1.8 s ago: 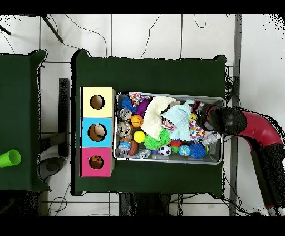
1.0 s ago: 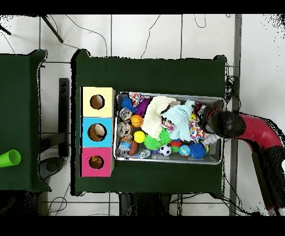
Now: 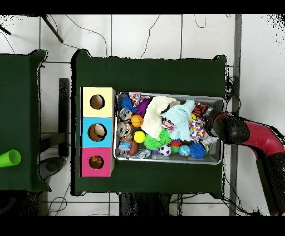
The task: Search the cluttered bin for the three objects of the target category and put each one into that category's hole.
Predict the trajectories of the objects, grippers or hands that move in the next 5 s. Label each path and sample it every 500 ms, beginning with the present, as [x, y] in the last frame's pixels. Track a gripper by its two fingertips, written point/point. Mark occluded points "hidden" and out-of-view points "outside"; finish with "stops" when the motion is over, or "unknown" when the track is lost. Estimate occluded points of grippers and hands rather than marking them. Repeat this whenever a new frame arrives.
gripper: [202, 109]/[208, 113] [201, 108]/[207, 112] [196, 109]/[202, 113] [194, 109]/[200, 112] [199, 109]/[199, 109] [197, 109]/[197, 109] [192, 110]/[192, 110] [190, 117]/[190, 117] [190, 120]/[190, 120] [188, 120]/[194, 124] [187, 122]/[193, 126]

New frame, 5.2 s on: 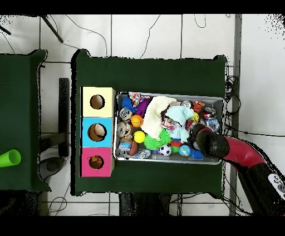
light blue cloth: [179, 122] [180, 122] [182, 121] [182, 121] [180, 121] [180, 121] [186, 122] [190, 122] [188, 122] [185, 122] [185, 121]
gripper: [188, 122]/[194, 126] [187, 126]/[193, 131] [189, 126]/[195, 132] [193, 119]/[199, 124] [192, 110]/[199, 114] [192, 108]/[199, 112] [200, 113]/[207, 118] [206, 117]/[212, 122] [201, 114]/[207, 118] [192, 106]/[199, 110] [192, 102]/[199, 107]

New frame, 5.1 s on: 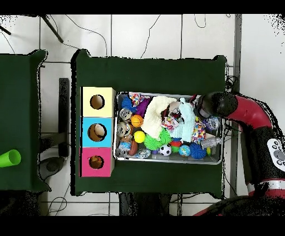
gripper: [192, 103]/[199, 107] [194, 103]/[201, 108] [195, 102]/[201, 107] [198, 99]/[205, 104] [198, 92]/[206, 97] [196, 82]/[204, 86] [195, 88]/[202, 92] [201, 91]/[208, 96] [203, 93]/[210, 98] [199, 94]/[206, 99] [191, 95]/[198, 100]

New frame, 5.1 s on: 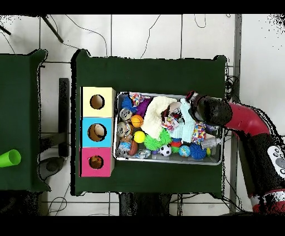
light blue cloth: [185, 122] [184, 122] [186, 126] [186, 128] [184, 127] [187, 126] stops
gripper: [191, 95]/[197, 100] [190, 100]/[196, 105] [196, 115]/[202, 120] [198, 121]/[204, 125] [191, 117]/[198, 122] [203, 121]/[209, 126] [222, 130]/[228, 137] [213, 125]/[219, 131] [205, 120]/[211, 126] [215, 114]/[220, 120] [221, 103]/[226, 109]

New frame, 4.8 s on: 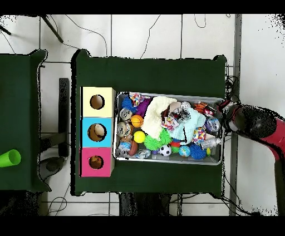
gripper: [221, 107]/[227, 113] [212, 100]/[218, 106] [204, 98]/[210, 104] [204, 99]/[210, 104] [201, 100]/[207, 106] [198, 98]/[205, 104] [197, 98]/[203, 103] [197, 98]/[203, 103] [197, 98]/[203, 103] [198, 96]/[204, 101] [199, 95]/[204, 101]

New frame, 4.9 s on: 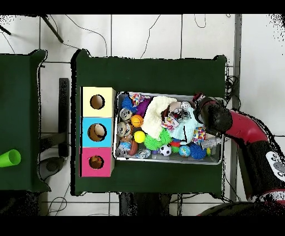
gripper: [199, 95]/[204, 100] [199, 96]/[205, 101] [201, 98]/[207, 104] [204, 104]/[210, 110] [199, 103]/[205, 109] [191, 105]/[197, 110] [192, 108]/[197, 113] [205, 113]/[209, 118] [203, 114]/[208, 120] [194, 111]/[199, 117] [196, 110]/[201, 115]

